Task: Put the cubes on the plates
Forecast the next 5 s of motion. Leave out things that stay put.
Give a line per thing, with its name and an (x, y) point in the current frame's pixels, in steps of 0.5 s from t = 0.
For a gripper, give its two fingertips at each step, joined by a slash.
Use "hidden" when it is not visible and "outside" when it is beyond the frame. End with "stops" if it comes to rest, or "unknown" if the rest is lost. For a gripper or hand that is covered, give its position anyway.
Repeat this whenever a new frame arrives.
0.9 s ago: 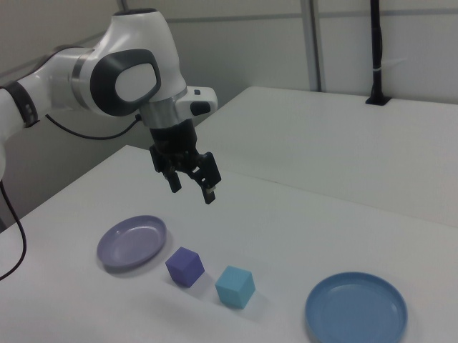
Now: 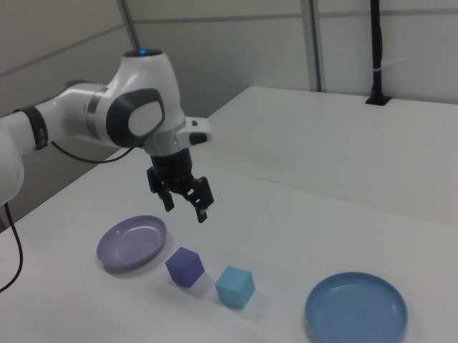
purple cube: (185, 267) (185, 267) (185, 267) (178, 258) (167, 244) (153, 242) (139, 241) (133, 240) stops
light blue cube: (235, 287) (235, 287) (235, 287) (235, 287) (235, 287) (235, 287) (235, 287) (235, 287) (236, 287) (236, 287) (245, 280)
gripper: (203, 219)/(173, 210) (186, 245)/(158, 236) (197, 266)/(172, 259) (196, 268)/(180, 264) (168, 241)/(153, 238) (133, 237)/(120, 235) (138, 236)/(122, 232) (137, 214)/(118, 208) (217, 238)/(191, 235) (247, 282)/(219, 276) (252, 299)/(224, 292)

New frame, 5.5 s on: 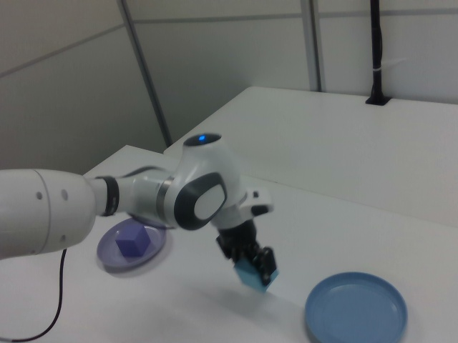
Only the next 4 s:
light blue cube: (256, 271) (290, 282) (324, 292) (351, 301) stops
gripper: (265, 286)/(244, 278) (332, 291)/(308, 278) (358, 307)/(333, 293) (363, 295)/(327, 276) (291, 223)/(257, 207) (217, 194)/(190, 180) (198, 194)/(172, 181) stops

